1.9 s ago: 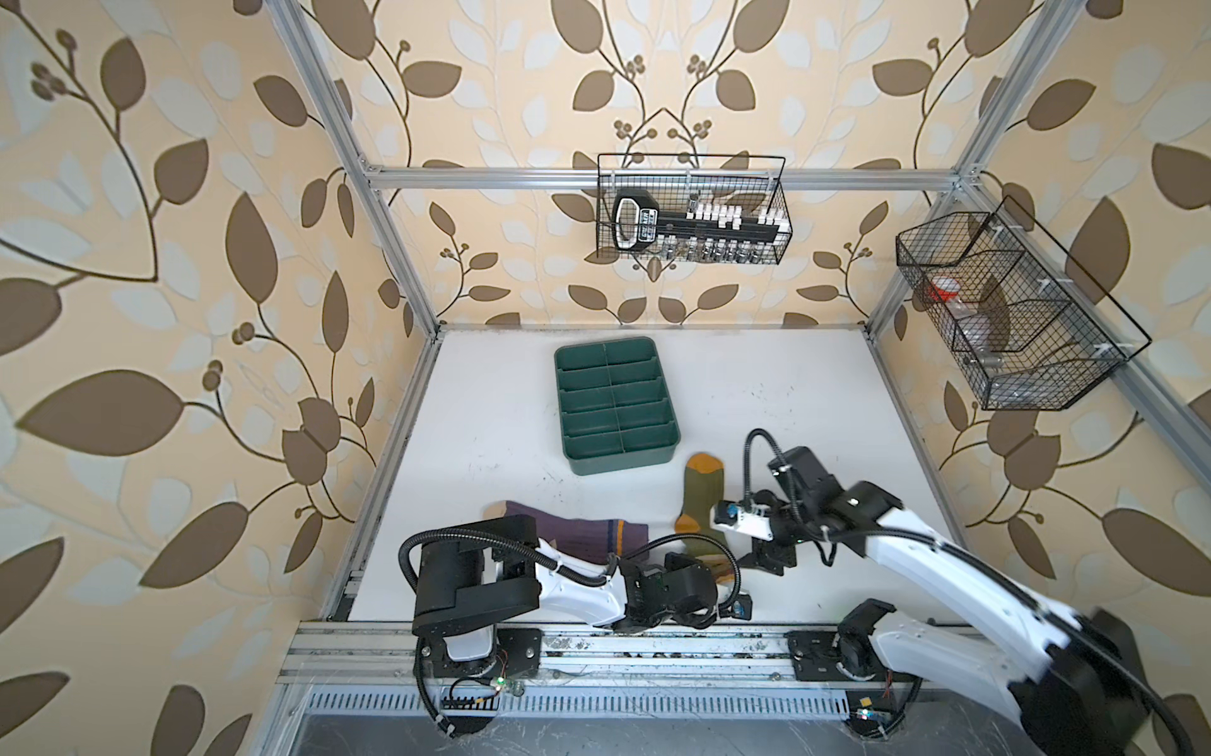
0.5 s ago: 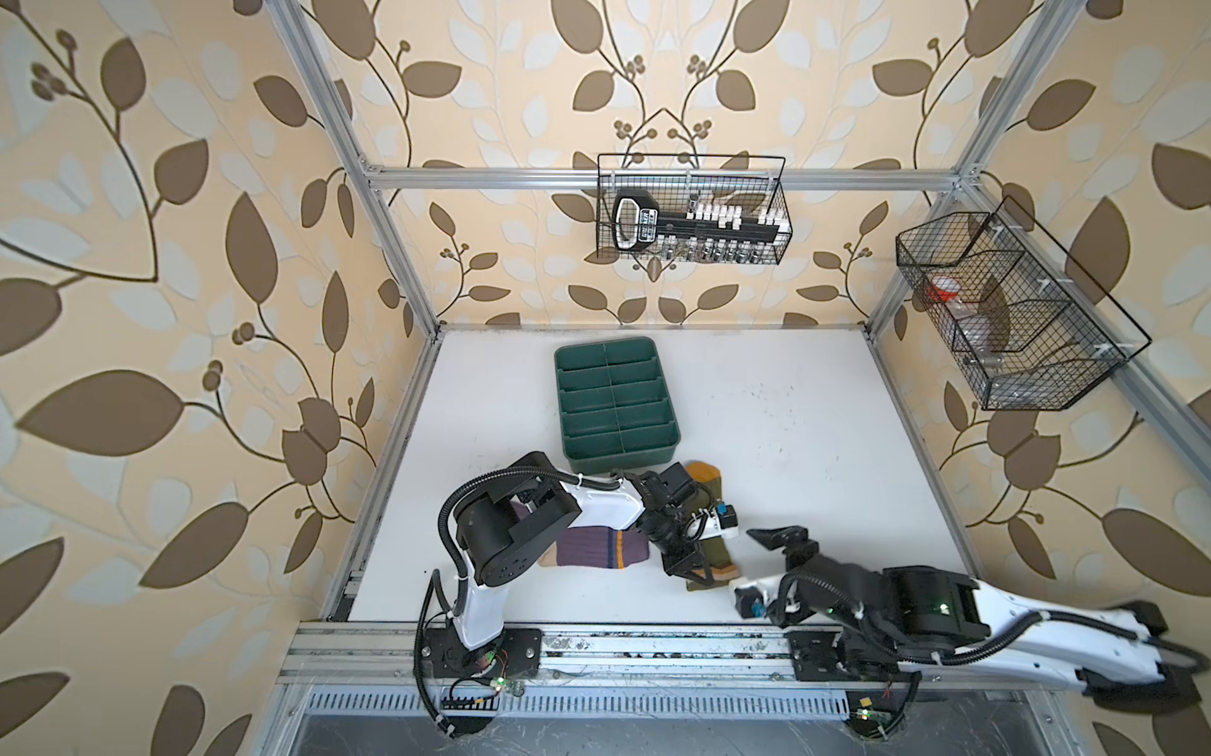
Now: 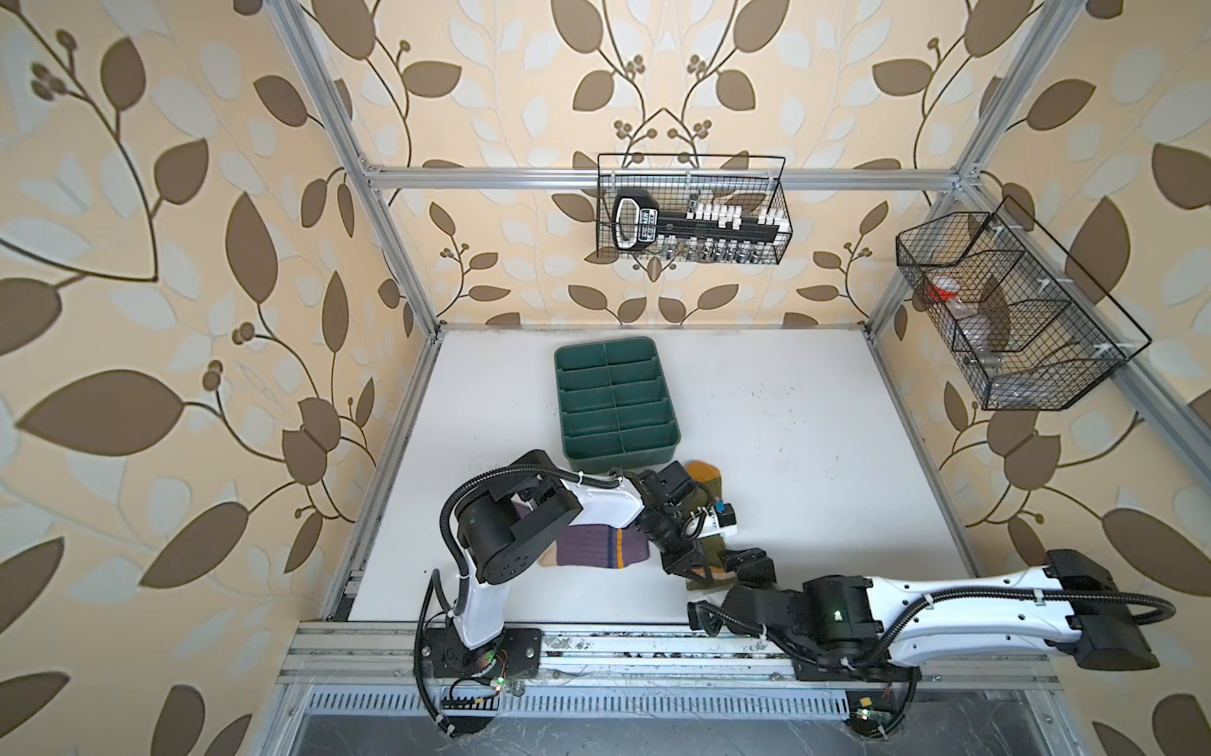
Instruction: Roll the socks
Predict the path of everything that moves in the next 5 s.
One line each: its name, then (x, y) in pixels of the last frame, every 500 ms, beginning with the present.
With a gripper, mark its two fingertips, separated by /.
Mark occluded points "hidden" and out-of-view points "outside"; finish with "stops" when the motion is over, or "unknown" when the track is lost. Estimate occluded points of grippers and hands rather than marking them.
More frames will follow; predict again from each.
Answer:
robot's left gripper: (708, 580)/(709, 582) (708, 580)/(709, 582) (707, 580)/(708, 582) (690, 533)/(697, 560) (616, 460)/(626, 505) (663, 568)/(644, 597) (689, 573)/(678, 604) (694, 573)/(692, 587) (695, 575)/(695, 581) stops
robot's right gripper: (729, 591)/(722, 553) (725, 584)/(719, 554) (720, 574)/(719, 571) (719, 580)/(718, 576) (719, 582)/(718, 578) (713, 587)/(712, 584) (712, 590)/(711, 587) (712, 590)/(711, 586) (718, 590)/(715, 570) (742, 528)/(753, 474) (799, 445)/(856, 413)

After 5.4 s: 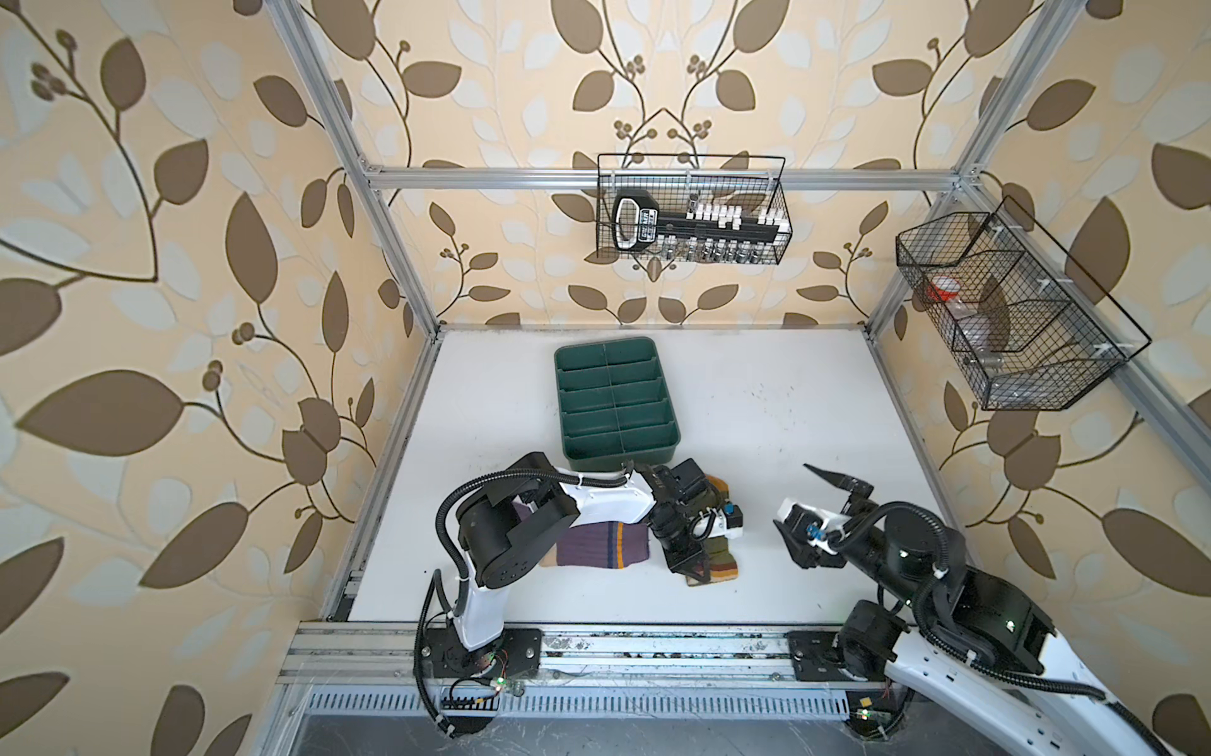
olive and mustard socks: (708, 535) (708, 536) (708, 537) (707, 537) (705, 540) (699, 550) (690, 554) (688, 547) (691, 544) stops
robot's left gripper: (704, 576)/(706, 581) (707, 579)/(709, 583) (707, 579)/(709, 584) (707, 579)/(709, 584) (698, 561)/(705, 579) (646, 428)/(664, 468) (631, 491)/(628, 537) (668, 562)/(654, 600) (674, 581)/(665, 613) (676, 566)/(671, 596) (675, 555)/(671, 579)
robot's right gripper: (777, 518)/(806, 467) (738, 610)/(726, 563) (732, 588)/(724, 545) (723, 580)/(719, 564) (721, 578)/(720, 573) (723, 590)/(722, 585) (702, 596)/(701, 591) (690, 590)/(690, 586) (695, 583)/(695, 579) stops

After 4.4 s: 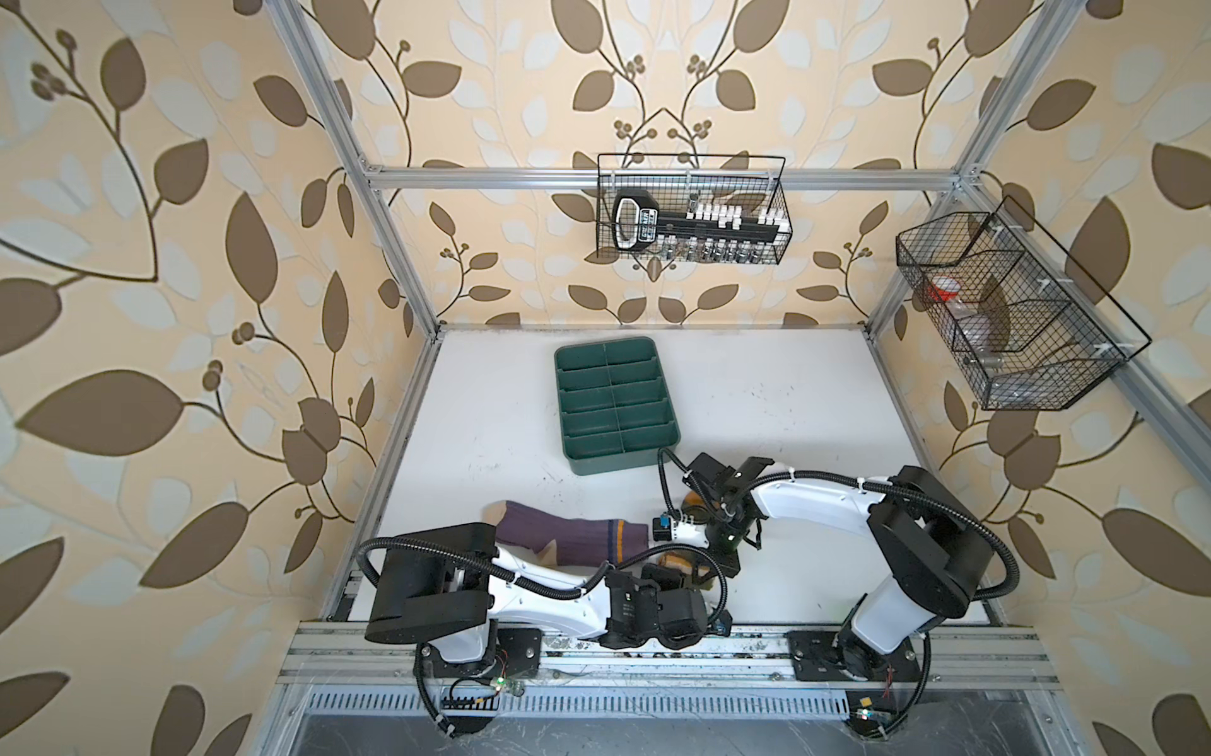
robot's left gripper: (676, 570)/(672, 597) (674, 555)/(670, 583) (675, 567)/(674, 572) (686, 575)/(685, 582) (693, 575)/(694, 581) (703, 582)/(706, 586) (704, 583)/(706, 587) (704, 583)/(706, 587) (703, 583)/(705, 587) (683, 529)/(692, 552) (592, 455)/(605, 497)
robot's right gripper: (696, 580)/(696, 576) (696, 580)/(695, 576) (696, 584)/(695, 572) (715, 552)/(724, 501) (804, 434)/(864, 408) (775, 565)/(780, 503) (745, 606)/(730, 553) (728, 589)/(723, 553) (722, 576)/(721, 568) (715, 584)/(714, 576) (712, 581)/(711, 574)

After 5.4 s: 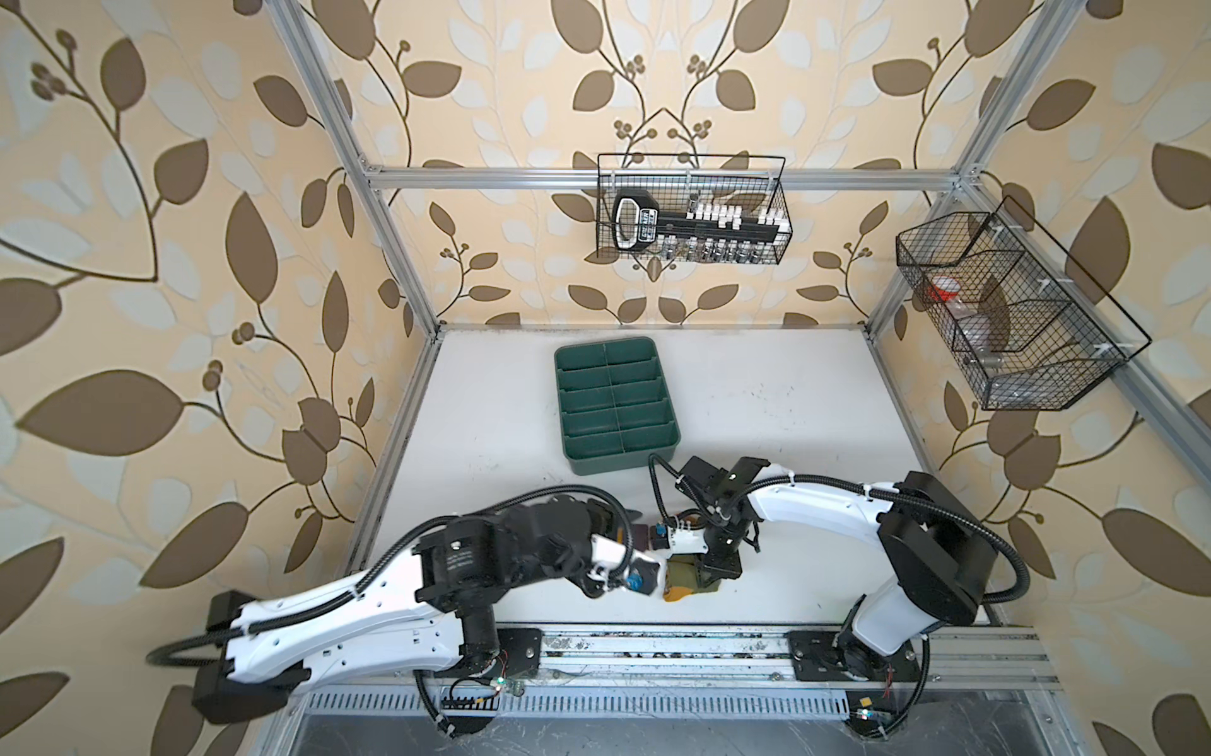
olive and mustard socks: (691, 561) (689, 559) (690, 557) (694, 555) (701, 556) (714, 563) (719, 565) (719, 567) (719, 567) (718, 567) (703, 568)
robot's left gripper: (639, 514)/(633, 554) (675, 566)/(666, 603) (672, 565)/(668, 602) (674, 575)/(673, 580) (689, 582)/(688, 590) (705, 580)/(707, 587) (714, 588)/(718, 593) (715, 589)/(718, 593) (715, 589)/(718, 593) (707, 579)/(714, 591) (672, 443)/(689, 481)
robot's right gripper: (701, 584)/(700, 577) (694, 585)/(694, 579) (693, 587)/(693, 581) (694, 587)/(694, 581) (709, 537)/(724, 490) (820, 441)/(884, 420) (774, 568)/(782, 512) (747, 600)/(734, 554) (739, 591)/(729, 554) (731, 578)/(729, 575) (725, 585)/(723, 578)

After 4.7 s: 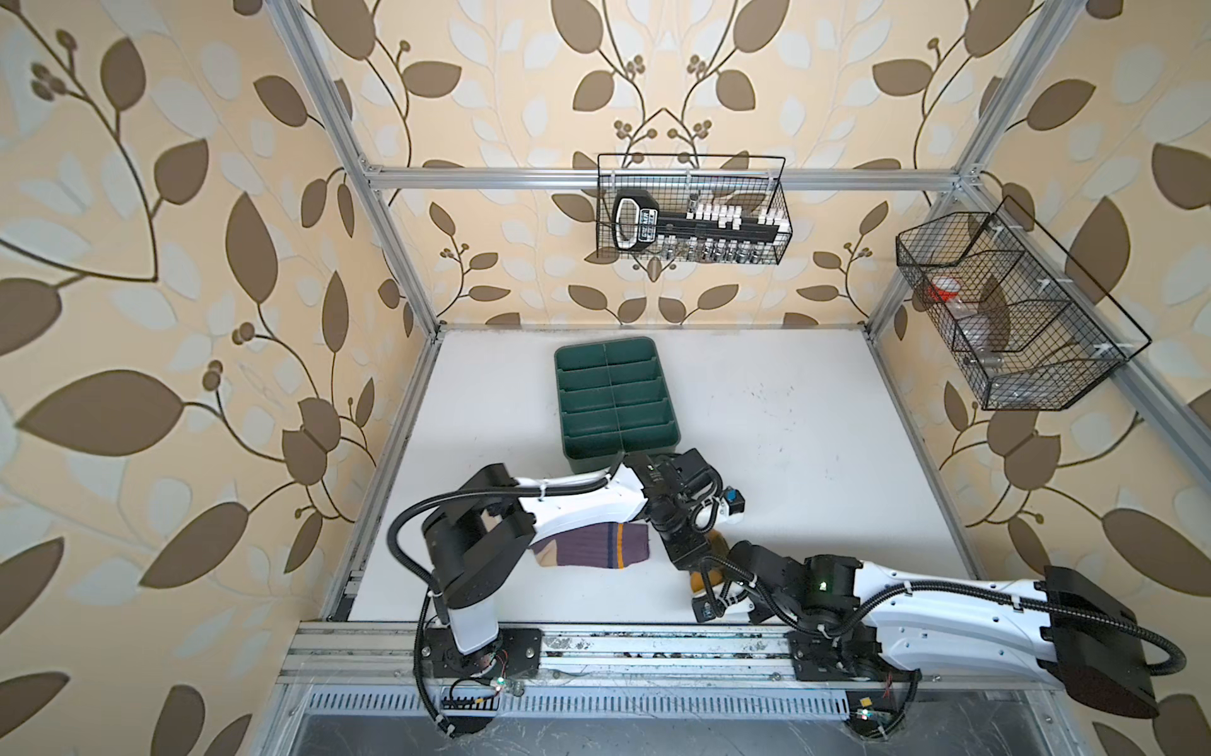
olive and mustard socks: (713, 567) (694, 568) (681, 567) (685, 564) (688, 561) (687, 561) (688, 559) (690, 556) (695, 553) (704, 554) (711, 565)
robot's left gripper: (697, 547)/(707, 567) (631, 421)/(648, 471) (654, 531)/(636, 568) (675, 531)/(667, 569) (678, 529)/(674, 570) (659, 563)/(643, 606) (680, 570)/(668, 611) (687, 550)/(682, 586) (684, 555)/(683, 575) (697, 564)/(698, 578) (704, 569)/(706, 582)
robot's right gripper: (728, 581)/(726, 576) (710, 587)/(708, 580) (691, 583)/(690, 577) (691, 582)/(691, 577) (694, 581)/(694, 576) (694, 578)/(694, 573) (693, 576)/(693, 571) (693, 575)/(693, 569) (694, 574)/(694, 568) (710, 567)/(711, 538) (787, 429)/(823, 409)

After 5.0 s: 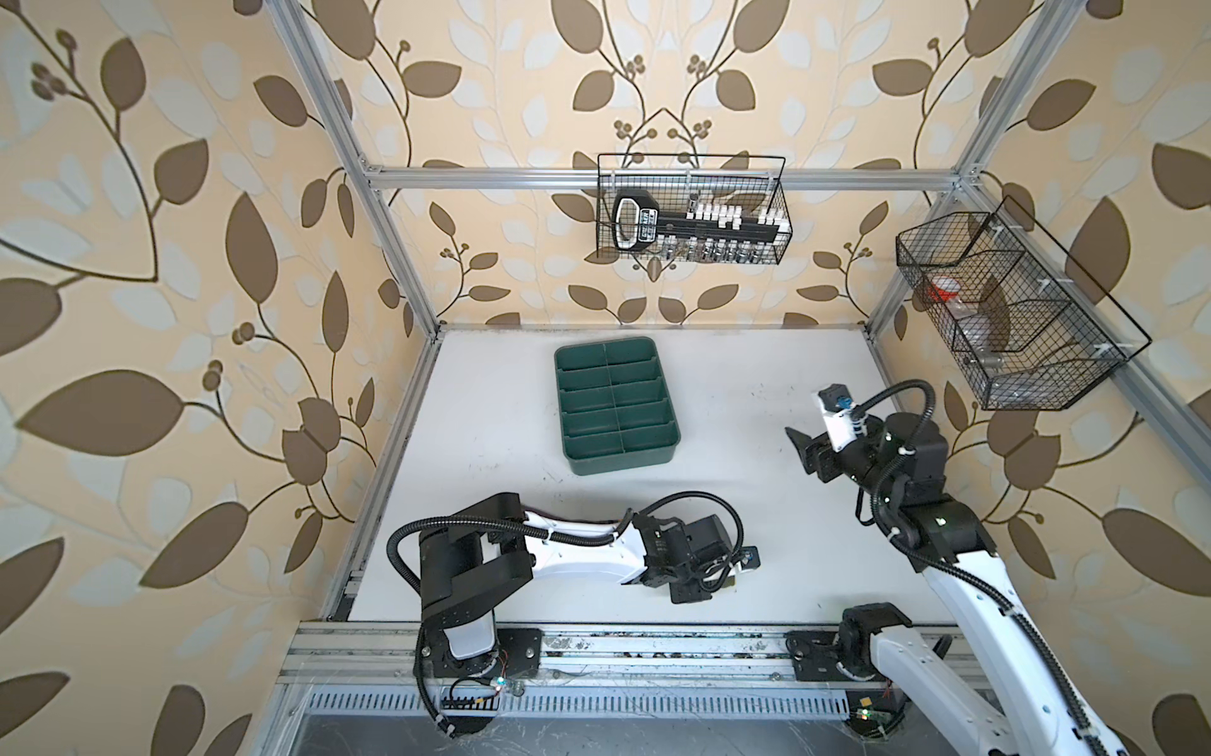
olive and mustard socks: (711, 565) (716, 568) (717, 569) (717, 569) (716, 569) (713, 569) (695, 570) (683, 572) stops
robot's left gripper: (704, 569)/(706, 582) (710, 570)/(713, 579) (714, 576)/(717, 585) (714, 576)/(717, 586) (714, 577)/(717, 586) (713, 576)/(717, 585) (671, 520)/(685, 554) (596, 434)/(619, 486) (654, 534)/(636, 580) (665, 560)/(654, 602) (679, 552)/(676, 581)
robot's right gripper: (787, 429)/(823, 409) (776, 489)/(800, 452) (752, 604)/(739, 562) (744, 601)/(734, 564) (739, 590)/(731, 556) (732, 580)/(729, 567) (715, 587)/(711, 574) (699, 586)/(697, 575) stops

